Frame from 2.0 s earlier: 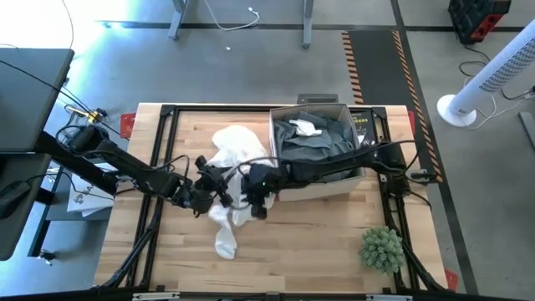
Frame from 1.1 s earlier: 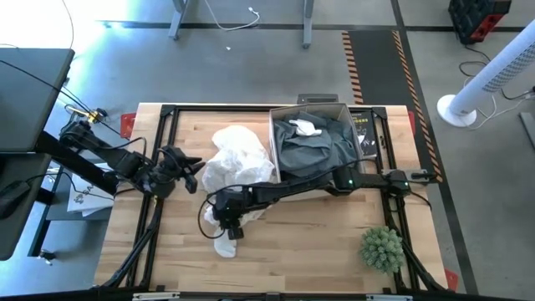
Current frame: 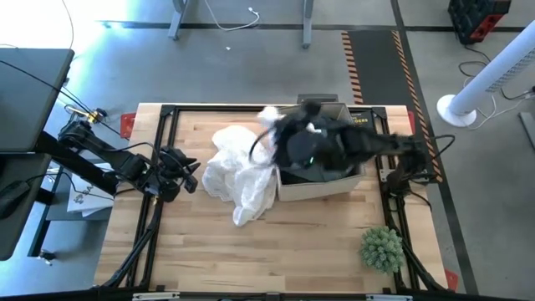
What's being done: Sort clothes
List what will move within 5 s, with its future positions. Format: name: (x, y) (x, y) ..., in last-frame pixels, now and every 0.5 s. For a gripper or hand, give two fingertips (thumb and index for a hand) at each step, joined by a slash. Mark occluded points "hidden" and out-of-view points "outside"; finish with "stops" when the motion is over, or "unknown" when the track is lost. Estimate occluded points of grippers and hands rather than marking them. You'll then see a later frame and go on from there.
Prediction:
white sock: (271, 120) hidden hidden (312, 125) hidden hidden (314, 124) stops
crumpled white shirt: (240, 173) (240, 173) (240, 173) (240, 173) (240, 173) (240, 173) (240, 173) (240, 173) (238, 174) (238, 181) (240, 201)
person's hand: outside outside outside outside outside outside outside outside outside (463, 81)/(464, 90) (434, 42)/(437, 51)
robot's left gripper: (197, 159)/(200, 163) (200, 164)/(204, 168) (201, 168)/(205, 172) (202, 167)/(205, 171) (203, 167)/(206, 171) (204, 167)/(207, 171) (226, 156)/(231, 164) (239, 160)/(243, 172) (231, 165)/(231, 166) (229, 167)/(229, 169) (240, 186)/(240, 188)
robot's right gripper: (276, 120)/(276, 120) (306, 122)/(306, 122) (313, 138)/(314, 137) (313, 114)/(319, 109) (305, 139)/(311, 137) (308, 125)/(314, 121) (272, 179)/(274, 170) (277, 200)/(278, 191) (267, 200)/(269, 191) (247, 198)/(250, 179) (239, 208)/(236, 185)

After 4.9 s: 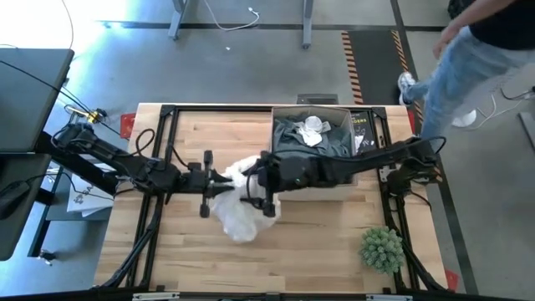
crumpled white shirt: (245, 199) (218, 210) (254, 156) (276, 153) (297, 150) (314, 148) (314, 150) (310, 150) (306, 153) stops
person's hand: (434, 49)/(437, 59) (433, 11)/(438, 21) outside outside outside outside outside (502, 42)/(497, 51) outside outside outside
robot's left gripper: (238, 183)/(238, 185) (242, 188)/(242, 190) (211, 155)/(214, 163) (210, 157)/(214, 164) (213, 158)/(216, 166) (214, 162)/(217, 169) stops
robot's right gripper: (240, 201)/(240, 177) (234, 204)/(233, 200) (266, 156)/(268, 153) (324, 119)/(326, 117) (316, 143)/(318, 141) (318, 145)/(321, 142) (328, 134)/(337, 125) (294, 149)/(301, 141) (291, 150)/(297, 143) (322, 134)/(330, 127) (296, 157)/(301, 148)

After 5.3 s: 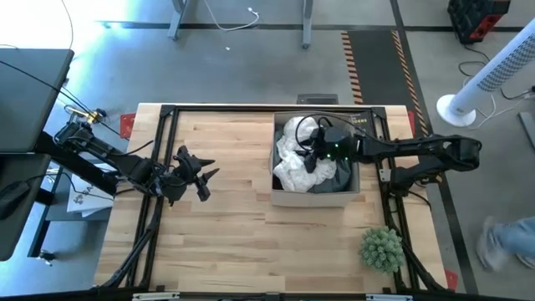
crumpled white shirt: (305, 155) (306, 154) (308, 154) (308, 153) (309, 150) (307, 147) (297, 133) (289, 121) (286, 117) (283, 114) (283, 114)
gray fabric storage box: (316, 159) (316, 159) (316, 159) (316, 159) (316, 159) (314, 156) (303, 143) (295, 132) (291, 130) (288, 127) (288, 127)
robot's right gripper: (294, 157)/(298, 150) (306, 146)/(311, 137) (297, 142)/(304, 135) (296, 138)/(302, 132) (315, 145)/(320, 133) (331, 233)/(332, 220) (323, 184)/(331, 177) (293, 178)/(301, 171) (277, 165)/(285, 158) (314, 190)/(316, 181) (344, 180)/(344, 180)

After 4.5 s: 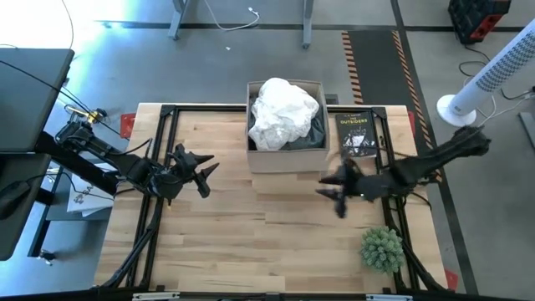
robot's left gripper: (215, 156)/(219, 163) (213, 156)/(217, 163) (214, 150)/(216, 157) (201, 150)/(201, 150) (207, 157)/(207, 157) stops
robot's right gripper: (314, 190)/(316, 181) (344, 180)/(344, 180) (346, 182)/(346, 182) (347, 181)/(347, 181) (343, 178)/(343, 178) (337, 173)/(337, 173) stops

